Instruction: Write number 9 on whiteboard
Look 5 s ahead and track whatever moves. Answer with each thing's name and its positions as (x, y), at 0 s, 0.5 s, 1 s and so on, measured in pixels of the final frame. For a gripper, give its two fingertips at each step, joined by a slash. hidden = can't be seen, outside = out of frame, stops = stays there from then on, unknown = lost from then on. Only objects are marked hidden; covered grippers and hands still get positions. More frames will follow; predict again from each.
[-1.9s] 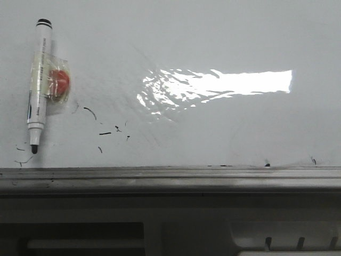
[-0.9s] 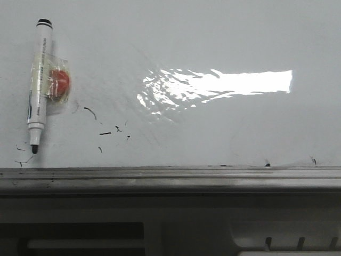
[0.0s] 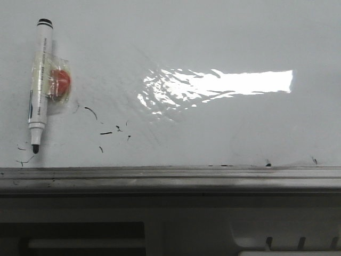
white marker with taped red magnet: (45, 84) (45, 84) (45, 84) (49, 81) (70, 68) (98, 67) (120, 27) (230, 8) hidden hidden hidden
left gripper: outside outside (32, 81)/(9, 102) (57, 104)/(43, 113) (75, 120)/(64, 120) (92, 151)/(82, 148) (88, 99)/(95, 103) outside outside outside outside

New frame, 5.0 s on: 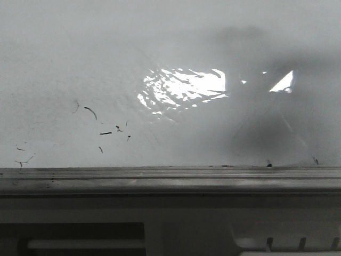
white marker with taped red magnet: hidden hidden hidden (258, 1) (236, 2) (221, 4) (233, 9) (243, 14) (244, 17) (245, 20) (235, 36)
left gripper: outside outside outside outside outside outside outside (231, 43)/(217, 50) (246, 61)/(226, 65) (261, 78)/(235, 79) (259, 102)/(229, 101)

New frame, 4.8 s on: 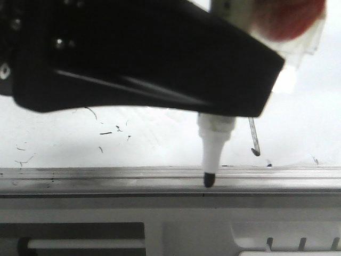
white marker with taped red magnet: (245, 21) (221, 58) (196, 94) (170, 111) (134, 61) (127, 53) (139, 59) (141, 63) stops
left gripper: (271, 88)/(240, 88) (241, 124)/(214, 121) (212, 160)/(188, 155) (182, 169)/(162, 162) (149, 83)/(130, 81) (142, 74)/(123, 75) (160, 74)/(133, 80) (143, 43)/(94, 57) (101, 0)/(36, 19) outside outside

